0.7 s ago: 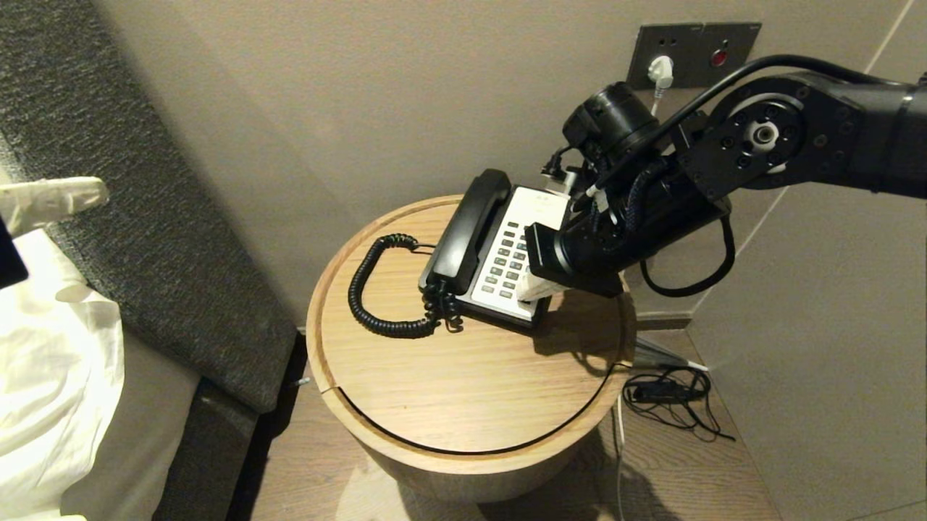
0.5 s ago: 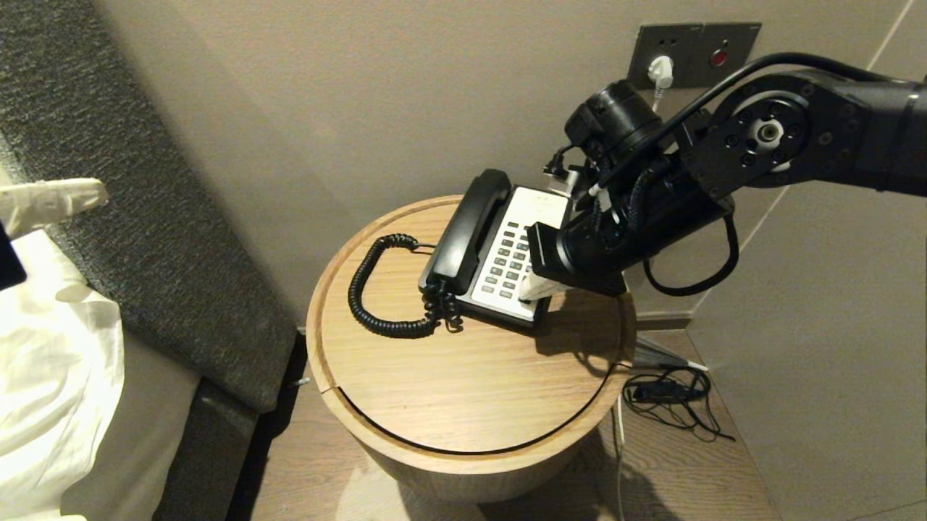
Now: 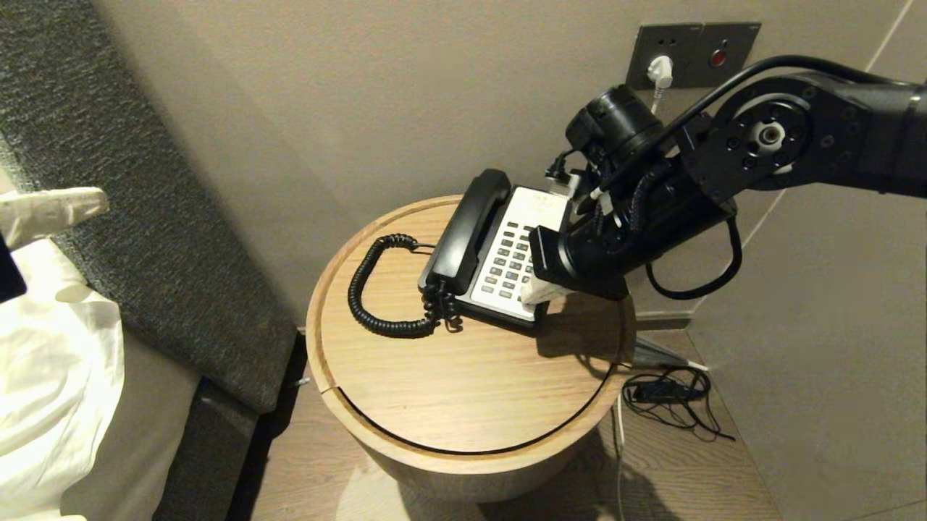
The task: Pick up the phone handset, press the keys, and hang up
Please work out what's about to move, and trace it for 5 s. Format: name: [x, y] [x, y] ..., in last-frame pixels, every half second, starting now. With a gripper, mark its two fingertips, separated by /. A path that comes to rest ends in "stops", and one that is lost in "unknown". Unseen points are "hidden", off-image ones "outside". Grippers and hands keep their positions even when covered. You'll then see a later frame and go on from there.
robot's left gripper: [87, 197]/[92, 197] [85, 202]/[90, 202] [72, 211]/[77, 210] outside/[3, 316] outside outside outside outside stops
robot's right gripper: [528, 298]/[530, 298] [532, 297]/[533, 297] [596, 258]/[597, 259] [794, 245]/[796, 247] outside outside outside outside outside outside outside

